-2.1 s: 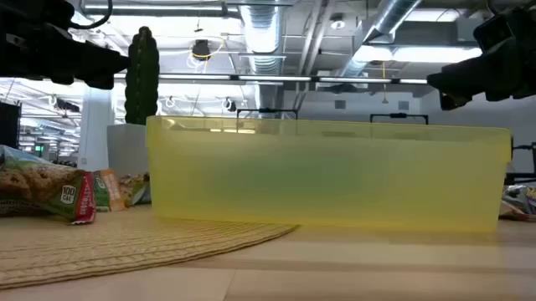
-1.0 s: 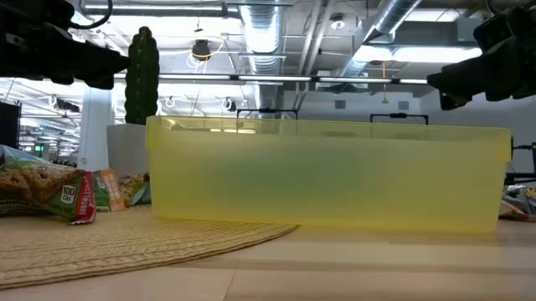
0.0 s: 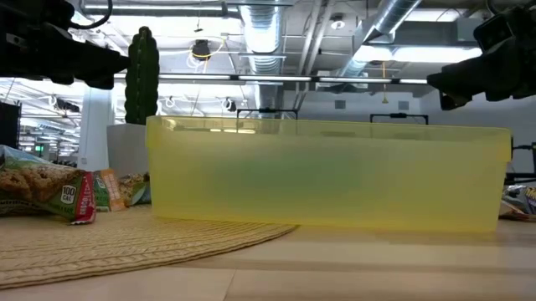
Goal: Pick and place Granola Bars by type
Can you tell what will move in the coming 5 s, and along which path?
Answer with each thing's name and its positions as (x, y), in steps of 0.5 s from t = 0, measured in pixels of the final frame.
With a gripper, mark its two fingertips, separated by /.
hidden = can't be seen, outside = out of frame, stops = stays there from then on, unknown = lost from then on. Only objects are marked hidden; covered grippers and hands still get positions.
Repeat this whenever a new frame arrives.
red-ended granola bar: (141, 190) (141, 190) (141, 190) (141, 190) (141, 190) (141, 190) (141, 190) (141, 190) (141, 190) (135, 180) (142, 131)
robot's left gripper: (129, 62)/(119, 58) (135, 80)/(129, 69) (140, 114)/(141, 106) (138, 99)/(138, 95) (134, 123)/(130, 121) (156, 152)/(155, 155) (146, 174)/(146, 178) (144, 188)/(144, 193) (144, 191)/(143, 192) (135, 186)/(135, 186) (153, 131)/(153, 131)

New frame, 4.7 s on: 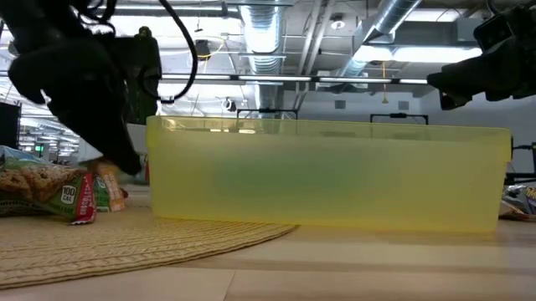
red-ended granola bar: (134, 169) (147, 105) (150, 36) (152, 35) (173, 54) (190, 69) (195, 72) (240, 92) (268, 124) hidden hidden
robot's left gripper: (138, 170)/(138, 170) (159, 104)/(159, 103) (162, 35)/(162, 34) (165, 35)/(165, 34) (189, 60)/(190, 60) (187, 68)/(188, 68) (194, 70)/(195, 70) (240, 89)/(240, 89) (264, 120)/(265, 120) (261, 131)/(262, 131) (251, 142)/(252, 142)

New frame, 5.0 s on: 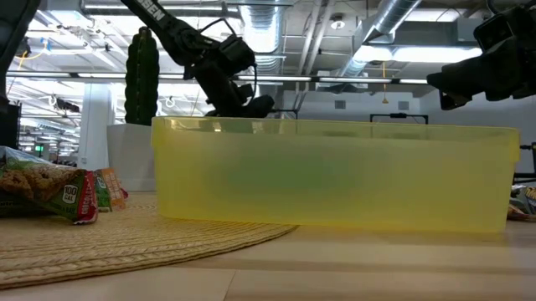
robot's left gripper: (251, 142)/(252, 142) (256, 161)/(256, 161) (250, 162)/(257, 162) (262, 157)/(269, 156) (278, 119)/(284, 118) (264, 93)/(265, 93) (215, 100)/(210, 98) (153, 107)/(140, 102) (61, 103)/(26, 95) (36, 108)/outside (25, 159)/outside

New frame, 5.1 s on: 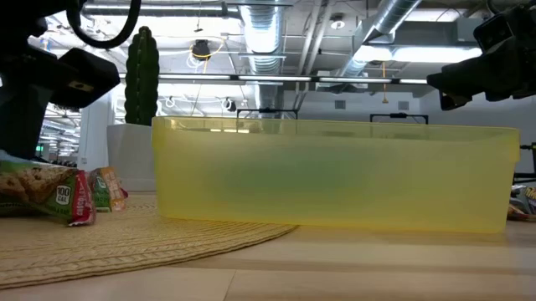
red-ended granola bar: (36, 188) (32, 187) (31, 189) (34, 178) (73, 65) hidden hidden hidden (273, 50) (259, 66) (258, 91)
robot's left gripper: (27, 159)/outside (54, 166)/(16, 168) (43, 184)/(8, 186) (31, 179)/(29, 179) (64, 73)/(63, 73) outside outside outside (269, 55)/(269, 55) (248, 76)/(248, 76) (251, 94)/(252, 94)

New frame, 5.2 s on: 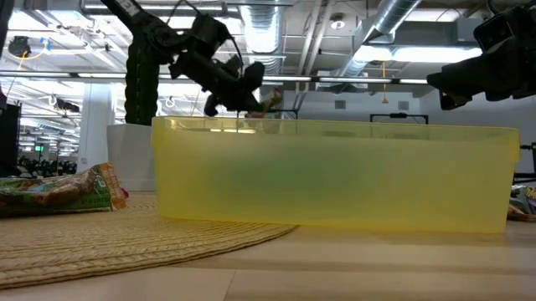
robot's left gripper: (259, 109)/(260, 109) (263, 139)/(263, 139) (260, 154)/(260, 154) (257, 156)/(262, 154) (265, 150)/(271, 147) (295, 133)/(299, 131) (319, 99)/(316, 94) (296, 102)/(293, 99) (194, 103)/(188, 96) (100, 126)/(100, 123) (67, 142)/(71, 142)

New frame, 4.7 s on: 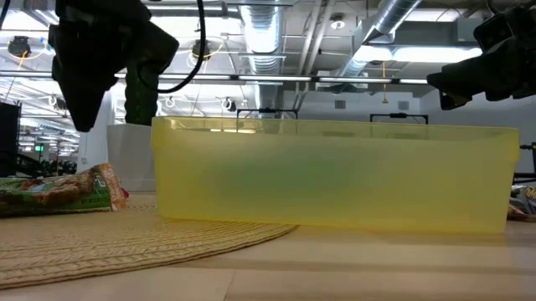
red-ended granola bar: (70, 192) (70, 192) (70, 192) (69, 192) (74, 181) (101, 128) (154, 91) (213, 58) (234, 74) (234, 89) hidden
robot's left gripper: (82, 129)/(84, 126) (69, 145)/(76, 145) (61, 190)/(71, 191) (60, 207)/(72, 208) (70, 202)/(73, 202) (111, 145)/(112, 143) (200, 39)/(200, 33) (232, 48)/(232, 43) (243, 84)/(244, 82) (235, 94)/(236, 93) (241, 103)/(243, 102)

